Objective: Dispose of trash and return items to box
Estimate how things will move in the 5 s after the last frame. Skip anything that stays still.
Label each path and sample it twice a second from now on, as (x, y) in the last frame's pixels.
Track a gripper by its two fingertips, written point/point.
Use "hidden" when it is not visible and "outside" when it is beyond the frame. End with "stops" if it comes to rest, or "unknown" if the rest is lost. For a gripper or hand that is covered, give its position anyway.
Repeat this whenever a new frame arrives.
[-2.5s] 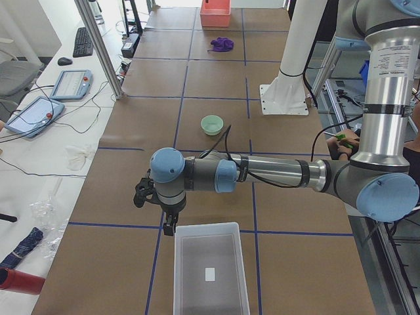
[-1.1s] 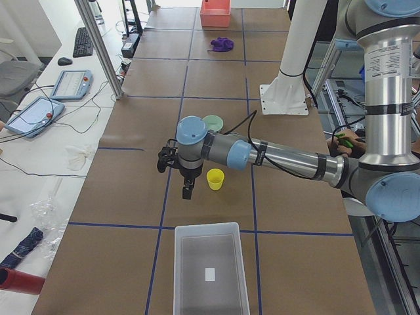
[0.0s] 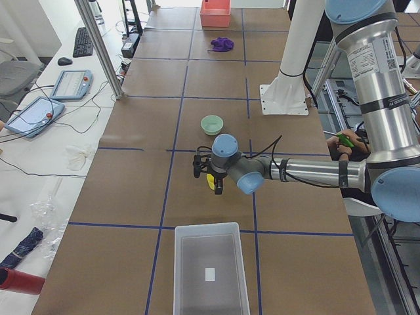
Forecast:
yellow cup: (215, 179) (215, 179) (215, 179) (215, 179) (215, 179) (215, 175) (215, 163) (200, 157) (182, 155) (167, 157) (162, 169)
robot's left gripper: (216, 191)/(216, 172) (217, 192)/(216, 174) (215, 194)/(215, 176) (215, 194)/(215, 177) (215, 191)/(215, 180) (214, 181)/(214, 180) (215, 169)/(215, 168) (200, 164)/(200, 163) (179, 159)/(179, 158) (161, 162)/(161, 162) (155, 173)/(155, 173)
robot's right gripper: (207, 3)/outside (207, 3)/outside (207, 3)/outside (207, 3)/outside (206, 3)/outside (205, 2)/outside (203, 2)/outside (206, 14)/(207, 10) (214, 27)/(214, 24) (222, 38)/(221, 34) (223, 45)/(222, 40)

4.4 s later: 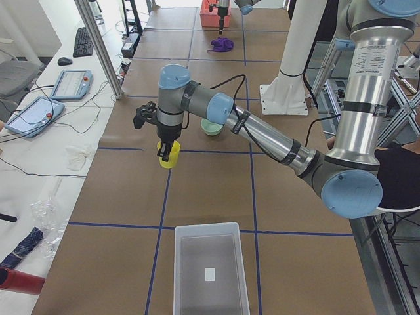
yellow cup: (169, 154) (164, 166) (159, 179) (164, 203) (175, 219) (188, 232) (201, 245) (205, 249) stops
purple cloth: (222, 45) (222, 45) (222, 45) (221, 44) (217, 35) (212, 22) (206, 10) hidden hidden hidden hidden
robot's left gripper: (166, 161)/(166, 160) (155, 170)/(156, 169) (153, 184)/(154, 183) (154, 207)/(155, 207) (174, 231)/(174, 230) (191, 256)/(191, 255) (200, 256)/(200, 255) (204, 257)/(204, 256) (190, 248)/(199, 229) (179, 212)/(189, 191) (178, 186)/(186, 167)
robot's right gripper: (220, 35)/(220, 31) (223, 44)/(222, 39) (223, 46)/(222, 42) (222, 45)/(222, 44) (217, 32)/(217, 32) (210, 18)/(210, 17) (206, 4)/(206, 4) outside outside outside outside

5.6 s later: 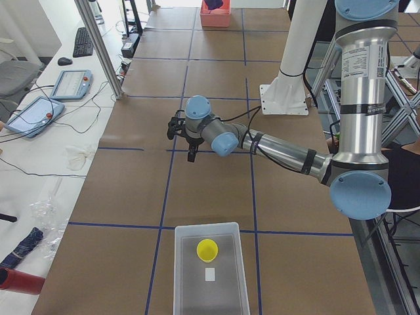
light green bowl: hidden hidden (212, 125) (212, 125) (212, 125) (212, 125) (209, 123) (200, 122) (190, 148) (184, 179) (191, 228)
purple cloth: (213, 3) (214, 9) (214, 12) stops
robot's left gripper: (191, 160)/(196, 142) (204, 145)/(206, 128) (213, 134)/(213, 119) (214, 135)/(213, 121) (214, 139)/(214, 125) (213, 138)/(213, 131) (213, 131)/(213, 131) (199, 130)/(199, 130) (187, 154)/(187, 154) (172, 196)/(173, 195) (175, 249)/(175, 249)
robot's right gripper: outside outside outside (211, 4)/outside stops

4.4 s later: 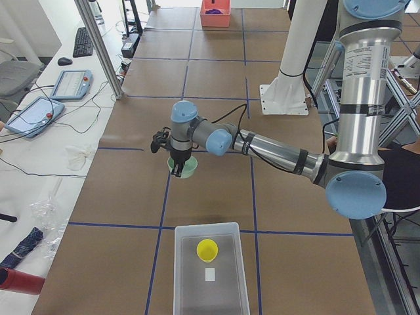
light green bowl: (182, 166) (189, 214) (196, 263) (204, 293) (206, 301) stops
robot's left gripper: (176, 183)/(176, 182) (172, 234)/(172, 234) (189, 284)/(189, 283) (201, 303)/(202, 300) (189, 302)/(199, 277) (181, 263)/(189, 237) (183, 234)/(189, 210) (185, 225)/(190, 202) stops

